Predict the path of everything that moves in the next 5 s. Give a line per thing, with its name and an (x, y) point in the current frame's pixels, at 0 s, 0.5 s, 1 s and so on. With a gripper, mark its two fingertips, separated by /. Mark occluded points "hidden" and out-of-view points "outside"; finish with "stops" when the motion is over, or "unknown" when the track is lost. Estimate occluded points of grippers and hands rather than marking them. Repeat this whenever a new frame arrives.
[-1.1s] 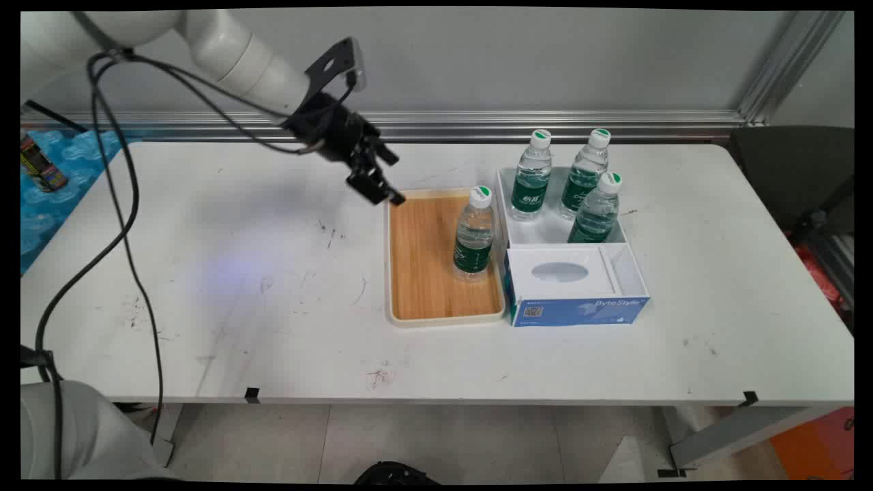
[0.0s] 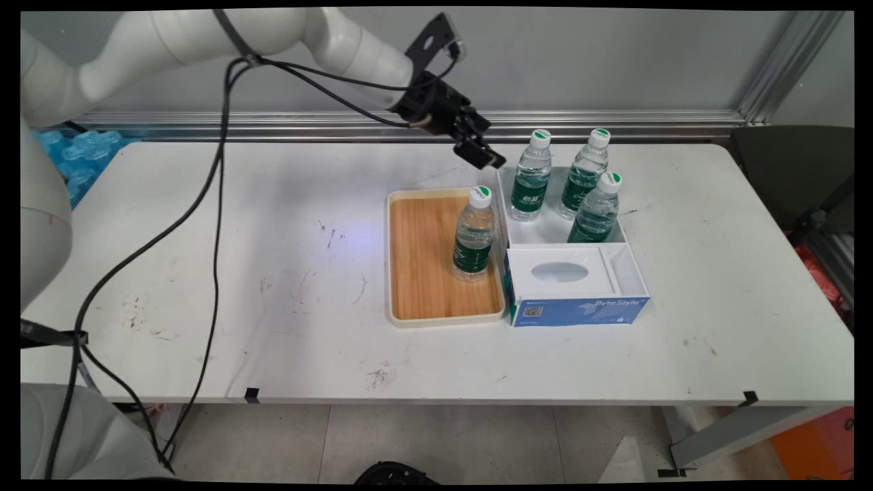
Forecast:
water bottle with green label: (532, 179) (532, 179) (532, 179) (532, 179) (535, 179) (536, 176) (538, 152) (502, 149) (451, 155) (409, 169) (394, 192)
robot gripper: (502, 162)/(487, 125) (526, 169)/(510, 133) (537, 175)/(521, 140) (545, 180)/(529, 144) (550, 176)/(536, 151) (552, 173)/(539, 150) (554, 150)/(540, 127) (516, 149)/(505, 125) (465, 156)/(456, 132) (423, 170)/(417, 145) (409, 193)/(403, 168)

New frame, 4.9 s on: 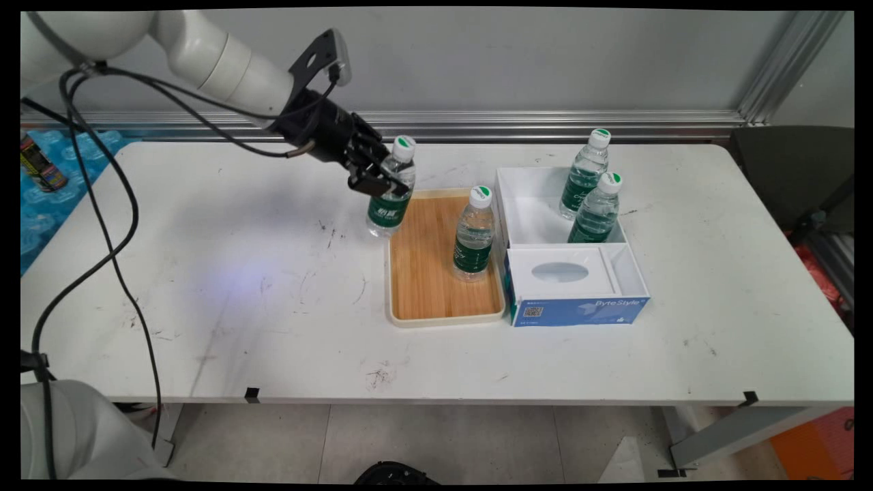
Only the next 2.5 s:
water bottle with green label: (391, 188) (401, 202) (410, 216) (418, 229) (423, 235) (427, 240)
robot gripper: (406, 190)/(401, 165) (415, 203)/(409, 178) (423, 216)/(417, 190) (431, 228)/(424, 202) (436, 235)/(429, 209) (441, 241)/(434, 214)

